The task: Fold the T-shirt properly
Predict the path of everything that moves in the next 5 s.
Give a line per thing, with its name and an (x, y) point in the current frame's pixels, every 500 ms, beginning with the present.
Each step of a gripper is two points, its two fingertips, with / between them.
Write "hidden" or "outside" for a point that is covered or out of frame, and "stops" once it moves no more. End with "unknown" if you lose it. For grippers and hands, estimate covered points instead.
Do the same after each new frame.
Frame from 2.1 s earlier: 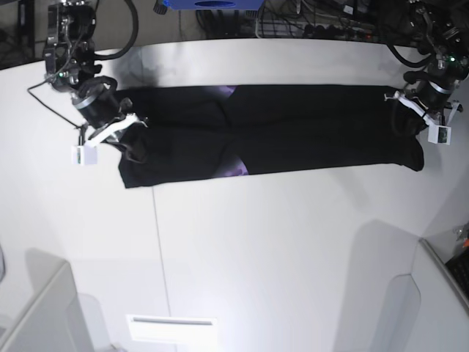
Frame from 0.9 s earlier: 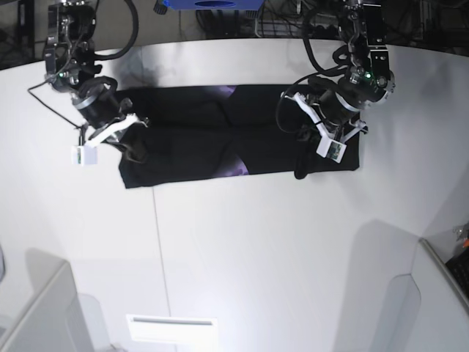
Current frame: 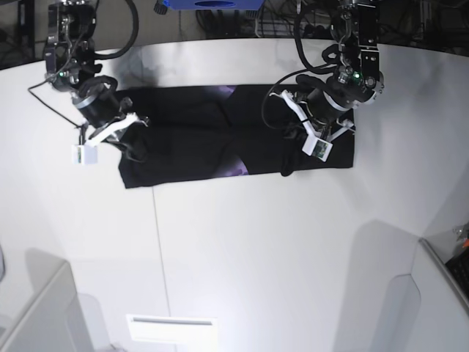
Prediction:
black T-shirt with sun print: (232, 133) (232, 133) (232, 133) (232, 133) (232, 133) (232, 133) (232, 133) (230, 132) (228, 132) (235, 134) (254, 134)
robot's left gripper: (287, 137)/(284, 135) (290, 137)/(281, 134) (276, 143)/(255, 131) (404, 114)/(404, 114) (413, 102)/(413, 102) (377, 116)/(377, 116) (351, 129)/(351, 129) (350, 131)/(350, 131) (321, 132)/(320, 132) (313, 132)/(313, 132) (317, 132)/(317, 132)
robot's right gripper: (138, 164)/(138, 164) (138, 164)/(138, 164) (137, 164)/(137, 164) (142, 171)/(126, 161) (133, 154)/(115, 146) (148, 150)/(130, 144) (144, 149)/(133, 145) (138, 145)/(136, 144) (152, 155)/(149, 155) (173, 159)/(170, 160) (232, 156)/(229, 157)

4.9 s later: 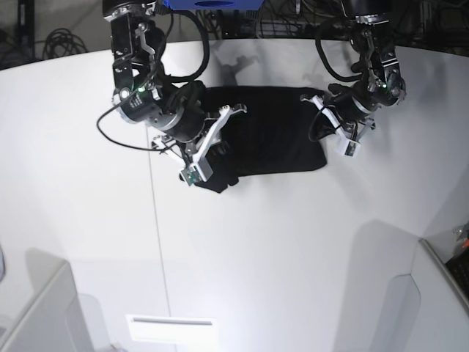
black T-shirt with sun print: (252, 134) (262, 134) (266, 135) (269, 136) (271, 136) (271, 136) (274, 134) (275, 133) (277, 132) (280, 131) (284, 131)
robot's left gripper: (314, 132)/(314, 132) (314, 131)/(314, 131) (312, 130)/(312, 130) (323, 130)/(322, 130) (323, 128)/(323, 128) (370, 104)/(370, 104) (386, 96)/(386, 96) (386, 96)/(386, 96) (420, 85)/(419, 85) (426, 84)/(426, 84) (428, 86)/(428, 86)
robot's right gripper: (228, 155)/(224, 156) (255, 154)/(252, 155) (278, 158)/(275, 159) (293, 161)/(290, 163) (295, 160)/(292, 161) (294, 159)/(291, 160) (308, 152)/(305, 154) (307, 152)/(304, 153) (322, 142)/(299, 151) (347, 117)/(328, 133) (371, 133)/(352, 154)

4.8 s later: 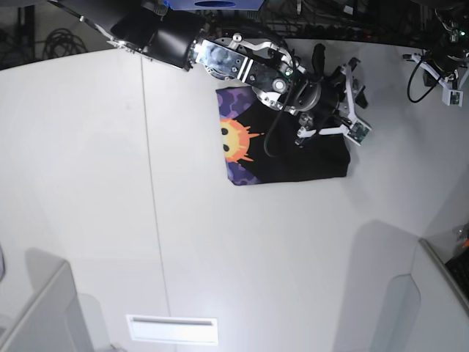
black T-shirt with sun print: (284, 131) (284, 131) (284, 131) (284, 131) (280, 133) (272, 127) (274, 118) (267, 121) (273, 125) (269, 126) (266, 126)
robot's left gripper: (426, 84)/(426, 84) (422, 87)/(422, 87) (402, 125)/(371, 121) (349, 133)/(323, 133) (310, 141)/(292, 142) (296, 135)/(292, 135) (289, 141)/(284, 136) (276, 146)/(275, 139) (270, 151)/(270, 144) (268, 150)/(268, 143) (262, 150)/(262, 144)
robot's right gripper: (365, 111)/(349, 131) (283, 163)/(282, 163) (248, 147)/(248, 147) (248, 146)/(247, 146) (208, 148)/(208, 148) (191, 146)/(191, 146) (173, 139)/(173, 139) (135, 116)/(134, 116) (140, 109)/(140, 109) stops

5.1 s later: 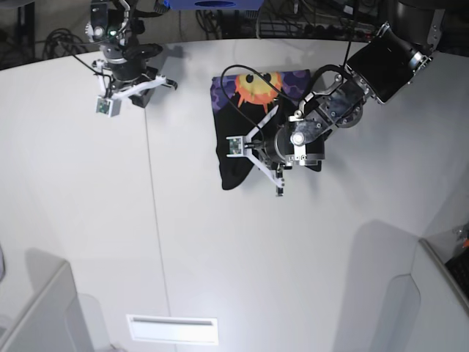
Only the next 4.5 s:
robot's left gripper: (260, 151)/(260, 144) (259, 154)/(259, 143) (246, 186)/(247, 158) (290, 207)/(290, 206) (341, 132)/(340, 132) (375, 65)/(375, 65) (363, 3)/(363, 3) outside outside outside
robot's right gripper: (140, 110)/(139, 109) (140, 110)/(139, 109) (141, 110)/(140, 110) (137, 107)/(137, 107) (111, 75)/(111, 75) (106, 8)/(106, 9) outside outside outside outside

